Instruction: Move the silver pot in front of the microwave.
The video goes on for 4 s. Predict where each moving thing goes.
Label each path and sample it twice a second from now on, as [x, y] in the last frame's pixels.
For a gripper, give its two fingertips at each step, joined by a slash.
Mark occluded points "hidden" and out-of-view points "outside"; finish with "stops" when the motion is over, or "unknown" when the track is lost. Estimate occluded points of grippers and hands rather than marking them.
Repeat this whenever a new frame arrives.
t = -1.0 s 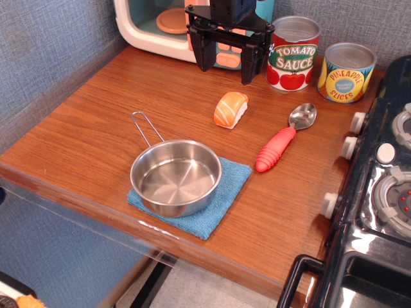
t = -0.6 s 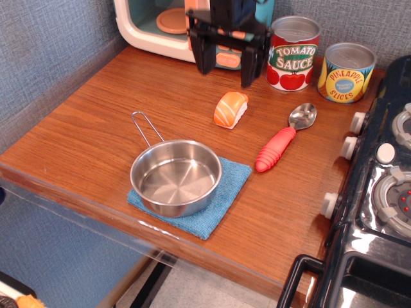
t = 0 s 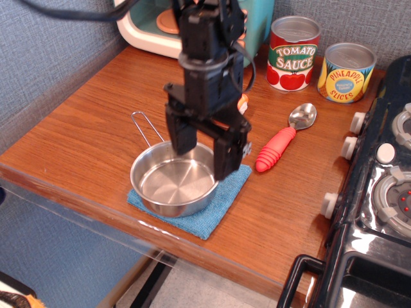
silver pot with wire handle: [175, 176] [175, 176] [175, 176] [176, 168] [183, 130] [191, 92] [181, 89] [167, 95] [153, 100]
black robot gripper: [182, 153]/[220, 180] [183, 178]/[218, 208] [187, 193]/[215, 216] [196, 188]/[209, 200] [204, 141]/[216, 150] [212, 93]/[223, 100] [204, 88]/[219, 95] [192, 94]/[213, 101] [180, 99]/[207, 107]

